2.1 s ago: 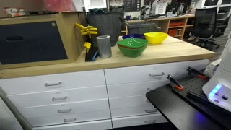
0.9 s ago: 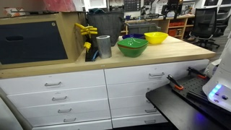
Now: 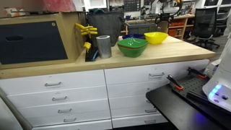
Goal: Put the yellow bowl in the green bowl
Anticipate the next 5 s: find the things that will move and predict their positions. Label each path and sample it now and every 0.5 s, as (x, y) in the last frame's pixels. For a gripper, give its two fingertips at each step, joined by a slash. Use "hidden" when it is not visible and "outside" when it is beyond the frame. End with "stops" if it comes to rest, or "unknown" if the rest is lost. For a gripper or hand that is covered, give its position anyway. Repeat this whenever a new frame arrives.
gripper: (167, 28)/(158, 28) (170, 30)/(160, 30) (172, 34)/(162, 34) (169, 38)/(162, 38) (163, 39)/(161, 39) (162, 36)/(161, 36) (165, 29)/(163, 29) (165, 24)/(164, 24) (172, 27)/(164, 28) (172, 29)/(162, 30) (171, 32)/(161, 33)

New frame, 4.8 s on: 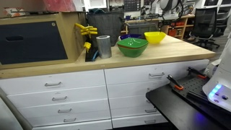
yellow bowl: (155, 37) (155, 37) (154, 37) (153, 37) (153, 36) (156, 35) (157, 32) (158, 28) (158, 22) (151, 24) (145, 25)
gripper: (171, 32)/(161, 32) (170, 34)/(162, 34) (166, 35)/(164, 35) (164, 35)/(163, 35) (164, 33)/(163, 33) (166, 29)/(166, 29) (168, 25)/(167, 25) (169, 20)/(168, 20) (170, 12)/(169, 13) (163, 15)/(163, 15) (154, 17)/(154, 17)

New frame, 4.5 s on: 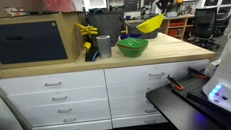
yellow bowl: (151, 24) (145, 25) (139, 27) (133, 28) (135, 28) (137, 32) (133, 33) (133, 33) (133, 33) (135, 36) (132, 40)
gripper: (163, 15)/(162, 15) (154, 17)/(153, 17) (149, 19)/(148, 18) (146, 20)/(145, 20) (148, 21)/(147, 21) (149, 24)/(149, 24) (145, 27)/(145, 27) (143, 27)/(143, 27) (146, 26)/(146, 26) (148, 30)/(148, 30) (145, 35)/(145, 34)

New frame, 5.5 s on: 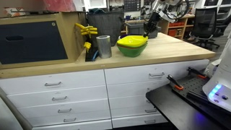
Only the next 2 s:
gripper: (145, 37)/(145, 37) (147, 34)/(142, 33) (149, 22)/(141, 21) (161, 17)/(152, 18) (163, 9)/(154, 11)

